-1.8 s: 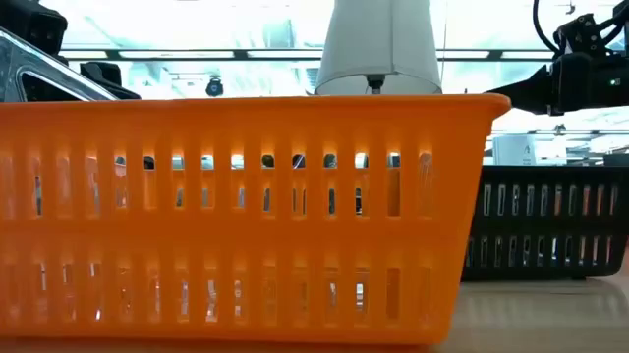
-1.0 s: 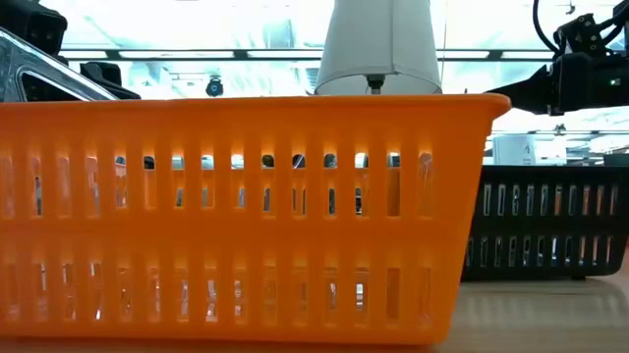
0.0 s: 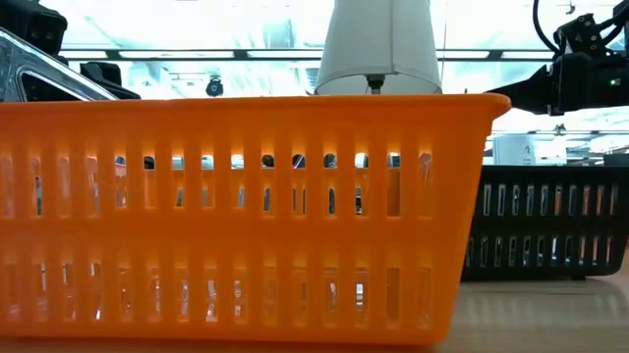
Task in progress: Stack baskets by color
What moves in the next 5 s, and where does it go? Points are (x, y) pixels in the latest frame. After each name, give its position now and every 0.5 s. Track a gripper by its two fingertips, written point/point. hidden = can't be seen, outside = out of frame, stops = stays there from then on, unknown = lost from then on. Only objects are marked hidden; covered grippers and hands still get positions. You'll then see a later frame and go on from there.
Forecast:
robot's left gripper: (139, 116)/(135, 117) (139, 116)/(135, 117) (140, 109)/(137, 110) (142, 47)/(139, 46) outside outside outside outside outside outside (336, 39)/(340, 12)
robot's right gripper: (483, 111)/(483, 111) (483, 111)/(483, 111) (483, 111)/(483, 111) (483, 110)/(483, 110) (484, 79)/(484, 79) (494, 44)/(494, 44) (494, 43)/(494, 43) (495, 39)/(495, 39) (493, 44)/(493, 44) stops

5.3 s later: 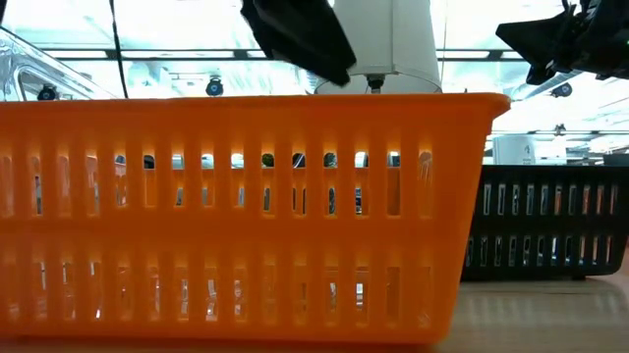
clear plastic bin: hidden hidden hidden hidden hidden (287, 149) (254, 79) (216, 40) (176, 43) (167, 85) (172, 122)
robot's left gripper: (345, 84)/(351, 70) (355, 121)/(363, 114) (348, 144)/(360, 137) (334, 165)/(344, 162) (337, 165)/(338, 165) (338, 106)/(338, 106) outside outside outside (227, 61)/(227, 61) (223, 96)/(223, 96)

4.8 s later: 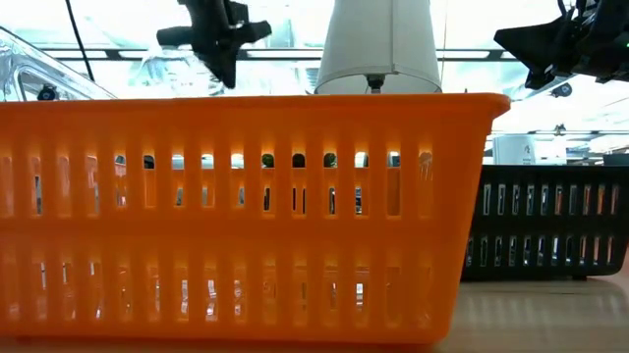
clear plastic bin: (171, 114) (174, 135) (181, 153) (187, 163) (194, 172) (199, 178) (200, 182) (200, 184) hidden hidden hidden
robot's left gripper: (229, 85)/(229, 85) (233, 100)/(233, 100) (241, 113)/(241, 113) (252, 122)/(252, 122) (257, 127)/(257, 127) (261, 127)/(261, 127) (260, 132)/(260, 132) (253, 130)/(268, 128) (245, 98)/(260, 95) (197, 82)/(200, 76) (190, 124)/(190, 126)
robot's right gripper: (491, 52)/(491, 52) (491, 52)/(491, 52) (491, 52)/(491, 52) (492, 51)/(492, 51) (492, 51)/(492, 51) (492, 51)/(492, 51) (492, 51)/(492, 51) (492, 51)/(492, 51) (492, 51)/(492, 51) (490, 61)/(490, 61) (489, 65)/(489, 65)

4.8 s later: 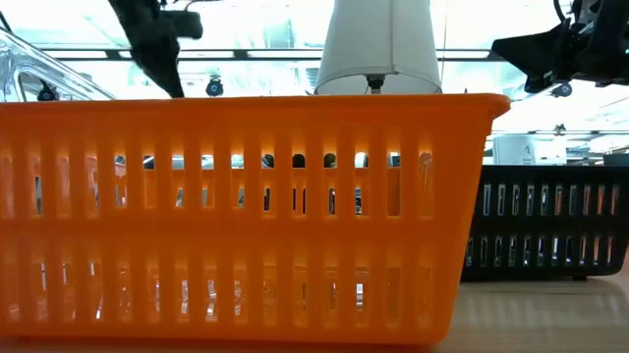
clear plastic bin: hidden hidden hidden (183, 157) (188, 151) (196, 141) (205, 131) (194, 139) (180, 162) (179, 173) (185, 176)
robot's left gripper: (182, 103)/(182, 102) (193, 140)/(194, 144) (197, 144)/(197, 144) (198, 130)/(198, 130) (198, 90)/(198, 90) (202, 73)/(202, 73) (213, 83)/(213, 83) (200, 90)/(200, 90) (168, 117)/(168, 117) (176, 119)/(176, 119) (186, 122)/(186, 122)

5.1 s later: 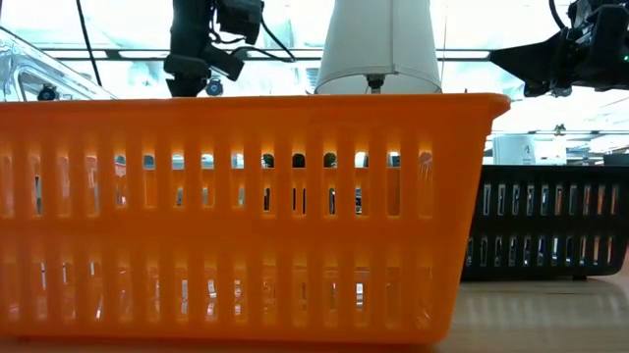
robot's left gripper: (184, 124)/(184, 124) (179, 137)/(179, 137) (180, 140)/(179, 141) (237, 104)/(240, 105) outside outside outside outside outside stops
robot's right gripper: (488, 73)/(488, 73) (488, 73)/(488, 73) (488, 73)/(488, 73) (488, 83)/(488, 83) (498, 40)/(498, 40) (479, 26)/(479, 26) (471, 88)/(471, 89) (490, 149)/(472, 143) (471, 201)/(450, 192) (449, 216)/(431, 209) (429, 210)/(429, 210)

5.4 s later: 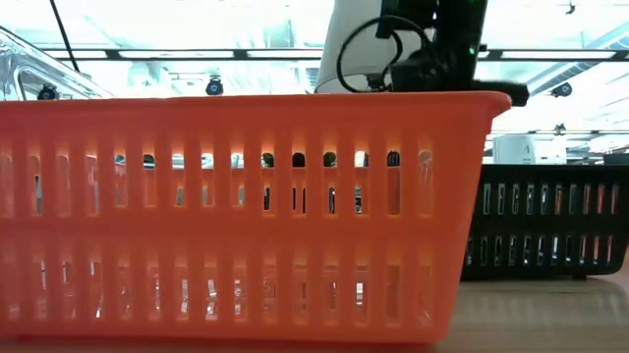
small black slotted basket: hidden (461, 182) (487, 184) hidden hidden hidden hidden hidden hidden hidden hidden
robot's right gripper: (430, 162)/(429, 162) (477, 156)/(477, 156) (483, 171)/(483, 171) (478, 179)/(478, 179) (474, 179)/(471, 177) (472, 178)/(470, 174) (480, 154)/(480, 154) (468, 85)/(468, 85) (450, 72)/(444, 73) (452, 87)/(420, 87) (468, 114)/(431, 111)

